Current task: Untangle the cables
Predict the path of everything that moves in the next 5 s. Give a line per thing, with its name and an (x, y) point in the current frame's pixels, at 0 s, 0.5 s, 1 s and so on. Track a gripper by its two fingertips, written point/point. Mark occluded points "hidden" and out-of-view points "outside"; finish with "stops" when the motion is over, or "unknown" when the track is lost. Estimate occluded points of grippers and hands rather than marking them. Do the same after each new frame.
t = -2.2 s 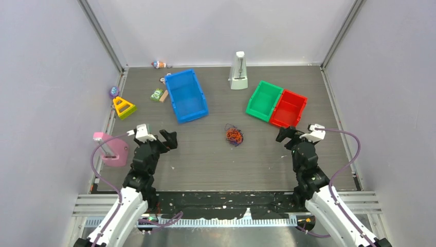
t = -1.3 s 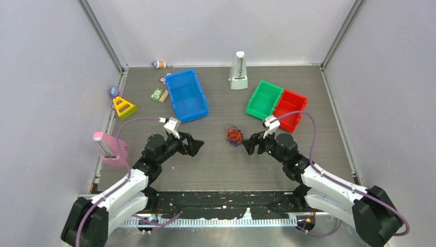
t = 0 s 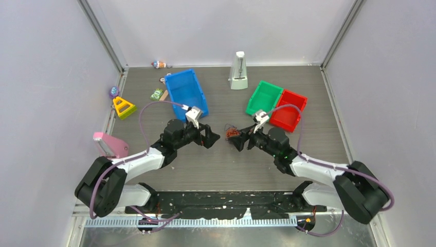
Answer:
orange cable: (234, 135) (235, 136) (234, 135) (233, 133) (228, 131) (225, 131) (223, 132) (224, 135) (227, 132) (232, 130) (244, 126)
purple cable: (234, 136) (235, 137) (235, 136) (234, 135) (230, 132) (226, 132) (224, 133) (226, 136) (229, 134) (235, 132) (249, 129)
black cable: (232, 133) (234, 134) (234, 134) (232, 133) (228, 131) (225, 131) (223, 131) (225, 133) (228, 131) (231, 128) (238, 125)
robot's left gripper: (207, 127)/(220, 136) (217, 127)/(229, 135) (230, 134)/(231, 135) (228, 135)/(228, 136) (211, 129)/(211, 129) (210, 127)/(215, 129) (215, 128)/(220, 129) (224, 134)/(224, 134) (225, 130)/(226, 130) (211, 125)/(212, 125) (192, 125)/(193, 125)
robot's right gripper: (229, 137)/(240, 130) (243, 135)/(253, 131) (235, 139)/(244, 136) (240, 136)/(240, 136) (257, 128)/(269, 129) (237, 136)/(251, 133) (229, 135)/(241, 130) (230, 131)/(240, 126) (230, 136)/(235, 132) (252, 126)/(252, 126) (265, 127)/(265, 128)

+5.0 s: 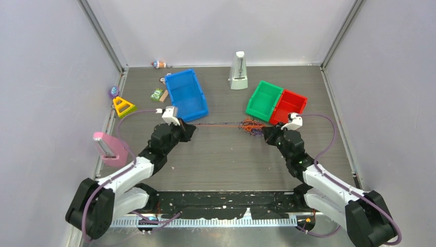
orange cable: (245, 126) (232, 135) (228, 139) (225, 142) (221, 136) (224, 132) (225, 131) (225, 132) stops
purple cable: (251, 128) (235, 138) (232, 141) (229, 144) (224, 137) (226, 131) (226, 130) (225, 133) (224, 137) stops
black cable: (240, 125) (226, 130) (228, 136) (225, 139) (220, 134) (222, 131) (220, 131) (217, 136) (214, 141) stops
robot's left gripper: (193, 125)/(193, 125) (208, 124)/(221, 132) (223, 130)/(228, 135) (225, 134)/(225, 134) (220, 127)/(220, 127) (220, 128)/(221, 128) (188, 119)/(188, 119) (187, 123)/(193, 124) (203, 123)/(214, 129) (206, 126)/(218, 132) (210, 129)/(221, 135)
robot's right gripper: (265, 128)/(266, 128) (240, 136)/(241, 136) (232, 138)/(233, 138) (231, 136)/(240, 129) (225, 144)/(235, 136) (229, 135)/(230, 135) (264, 127)/(265, 127) (258, 128)/(268, 129) (232, 132)/(242, 127) (228, 132)/(228, 132) (230, 134)/(231, 134)

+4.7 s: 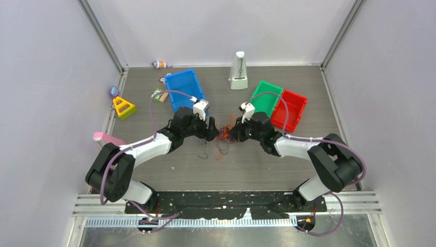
orange cable: (225, 134) (227, 135) (233, 131) (231, 135) (230, 139) (229, 141) (235, 134) (241, 131) (239, 136) (237, 138) (243, 136)
purple cable: (223, 139) (228, 140) (224, 132) (220, 131) (221, 134) (220, 135) (223, 131) (228, 129) (230, 133) (230, 136) (231, 132)
black cable: (213, 141) (214, 142) (217, 134) (216, 133) (218, 138) (217, 138) (220, 133) (227, 129) (227, 133) (225, 136) (228, 133)
robot's left gripper: (208, 126)/(219, 132) (213, 130)/(224, 136) (217, 133)/(218, 133) (204, 128)/(204, 128) (212, 132)/(212, 132) (214, 132)/(214, 132) (201, 125)/(201, 125) (187, 124)/(187, 124) (188, 125)/(202, 129) (216, 122)/(228, 131) (225, 134)/(226, 134)
robot's right gripper: (229, 132)/(229, 132) (230, 133)/(231, 132) (249, 127)/(250, 127) (273, 124)/(279, 126) (238, 129)/(249, 125) (222, 139)/(229, 135) (245, 125)/(246, 125) (270, 125)/(271, 126) (254, 129)/(255, 129) (249, 129)/(249, 129) (253, 127)/(254, 127)

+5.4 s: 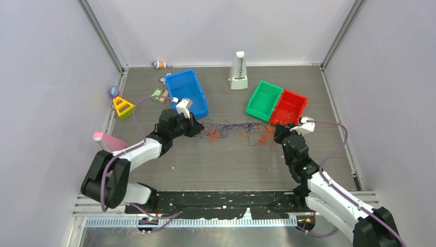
orange cable: (249, 134) (243, 138) (236, 141) (237, 142) (237, 142) (237, 142) (237, 143) (237, 141) (237, 137) (236, 138) (235, 140)
purple cable: (234, 128) (227, 129) (222, 130) (219, 130) (216, 128) (217, 130) (221, 130) (227, 125) (234, 121) (239, 121) (238, 121)
black cable: (231, 130) (227, 132) (222, 134) (219, 136) (219, 136) (220, 138) (222, 136) (226, 129) (233, 127) (238, 129) (236, 130)
robot's left gripper: (203, 126)/(203, 126) (196, 124)/(196, 124) (199, 127)/(199, 127) (199, 126)/(200, 126) (200, 126)/(200, 126) (199, 126)/(202, 127) (193, 122)/(207, 127) (192, 123)/(207, 127) (189, 130)/(203, 132) (177, 127)/(194, 126) (219, 120)/(230, 123)
robot's right gripper: (278, 124)/(279, 124) (259, 126)/(275, 126) (231, 124)/(244, 117) (227, 134)/(236, 126) (222, 130)/(230, 123) (224, 128)/(225, 128) (230, 128)/(230, 128) (236, 120)/(236, 120) (240, 115)/(240, 115) stops

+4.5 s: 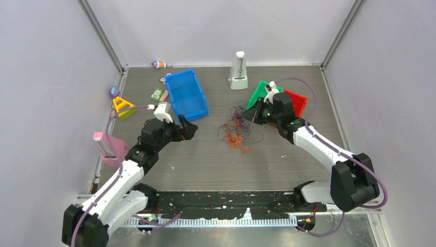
orange cable: (236, 139) (235, 141) (234, 143) (210, 145) (194, 147) (193, 149) (193, 149) (192, 149) stops
purple cable: (238, 121) (238, 121) (236, 125) (228, 130) (221, 132) (217, 131) (215, 133) (219, 134) (223, 135) stops
black cable: (238, 130) (236, 130) (230, 132) (219, 132) (211, 133) (209, 134) (209, 135) (209, 136) (210, 137) (209, 138) (208, 140)
robot's left gripper: (182, 127)/(197, 126) (221, 119)/(232, 122) (236, 124)/(237, 125) (207, 127)/(208, 128) (191, 133)/(191, 133) (195, 137)/(196, 137) (195, 137)/(196, 137) (176, 132)/(176, 132) (179, 136)/(180, 135) (176, 117)/(194, 120) (201, 125)/(217, 133)
robot's right gripper: (242, 115)/(242, 115) (240, 117)/(241, 117) (239, 117)/(239, 118) (250, 123)/(250, 123) (269, 126)/(282, 130) (229, 131)/(243, 126) (229, 133)/(234, 131) (269, 133)/(270, 133) (271, 132)/(271, 132) (257, 132)/(258, 132) (258, 127)/(258, 127)

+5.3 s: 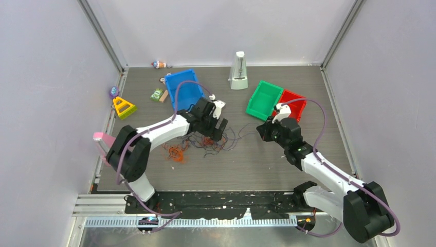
orange cable: (188, 150) (185, 152) (180, 155) stops
purple cable: (223, 138) (232, 135) (268, 116) (333, 95) (297, 89) (293, 60) (302, 48) (291, 61) (304, 42) (301, 59) (299, 76)
black cable: (207, 141) (204, 144) (196, 140) (195, 140) (198, 141) stops
robot's left gripper: (207, 130)/(221, 138) (208, 139)/(208, 140) (186, 132)/(187, 132) (184, 129)/(184, 129) (190, 127)/(191, 127) (192, 127)/(193, 127) stops
robot's right gripper: (258, 128)/(258, 128) (272, 121)/(272, 121) (330, 101)/(331, 102) (353, 87)/(353, 87) (320, 78)/(320, 78) (309, 50)/(309, 50) (322, 36)/(322, 36) (315, 47)/(315, 47) (327, 26)/(327, 26) (326, 38)/(326, 38) (322, 62)/(323, 62)

